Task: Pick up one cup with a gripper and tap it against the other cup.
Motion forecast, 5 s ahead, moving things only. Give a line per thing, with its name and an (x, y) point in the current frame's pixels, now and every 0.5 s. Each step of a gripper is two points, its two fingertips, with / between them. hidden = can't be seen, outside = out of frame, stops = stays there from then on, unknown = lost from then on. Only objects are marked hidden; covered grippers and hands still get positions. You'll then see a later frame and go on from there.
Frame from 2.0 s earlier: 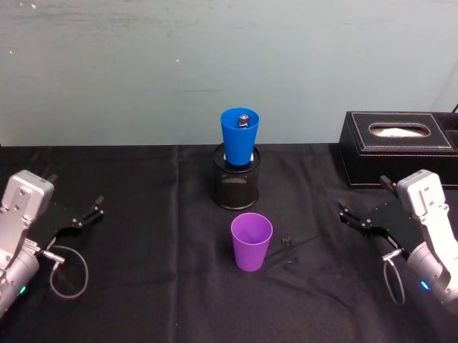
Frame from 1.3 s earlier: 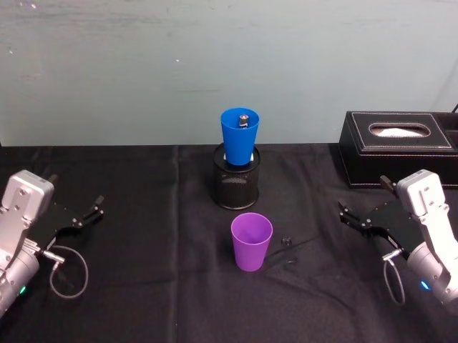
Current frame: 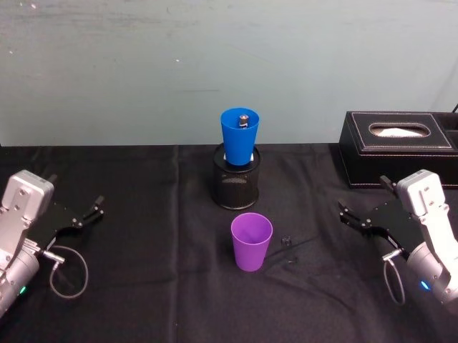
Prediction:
purple plastic cup: (251, 241) (251, 241) (251, 241) (251, 241) (251, 241) (250, 240) (247, 239) (245, 237) (245, 237) (248, 223) (257, 188)
robot's right gripper: (342, 203)/(381, 181) (342, 203)/(381, 181) (335, 203)/(375, 179) (279, 261)/(311, 227) (251, 264)/(281, 230) (241, 245)/(272, 217) (228, 240)/(259, 214) (223, 242)/(254, 215) (224, 240)/(251, 216) (229, 227)/(253, 204) (237, 188)/(261, 167)

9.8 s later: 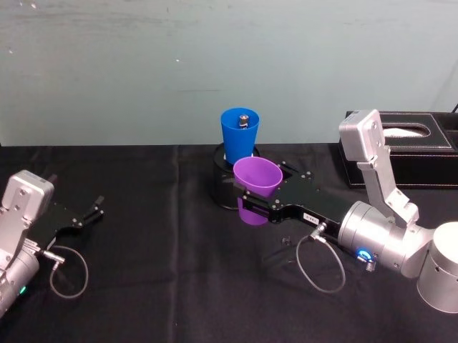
purple plastic cup: (257, 189) (257, 189) (257, 189) (256, 181) (251, 169) (244, 155) (244, 146) (243, 139) stops
robot's right gripper: (236, 189)/(261, 167) (236, 189)/(261, 167) (236, 189)/(261, 167) (237, 182)/(261, 162) (231, 165)/(256, 147) (225, 154)/(249, 137) (226, 144)/(250, 128) (225, 135)/(249, 120) stops

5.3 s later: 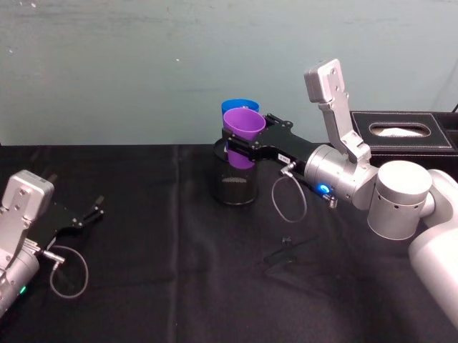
purple plastic cup: (243, 136) (243, 136) (243, 136) (243, 136) (243, 136) (240, 137) (236, 162) (238, 206) (245, 233) (250, 245) (249, 249)
robot's right gripper: (225, 133)/(249, 118) (225, 133)/(249, 118) (225, 133)/(249, 118) (225, 133)/(249, 118) (225, 133)/(249, 118) (225, 133)/(249, 118) (214, 158)/(238, 138) (218, 212)/(241, 189) (229, 237)/(252, 215) (232, 249)/(255, 227) (231, 251)/(253, 229)

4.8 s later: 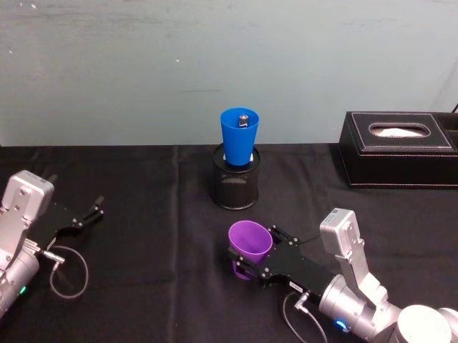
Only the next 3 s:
robot's right gripper: (231, 251)/(253, 229) (229, 254)/(257, 226) (227, 240)/(259, 208) (272, 199)/(312, 180) (303, 214)/(344, 203) stops

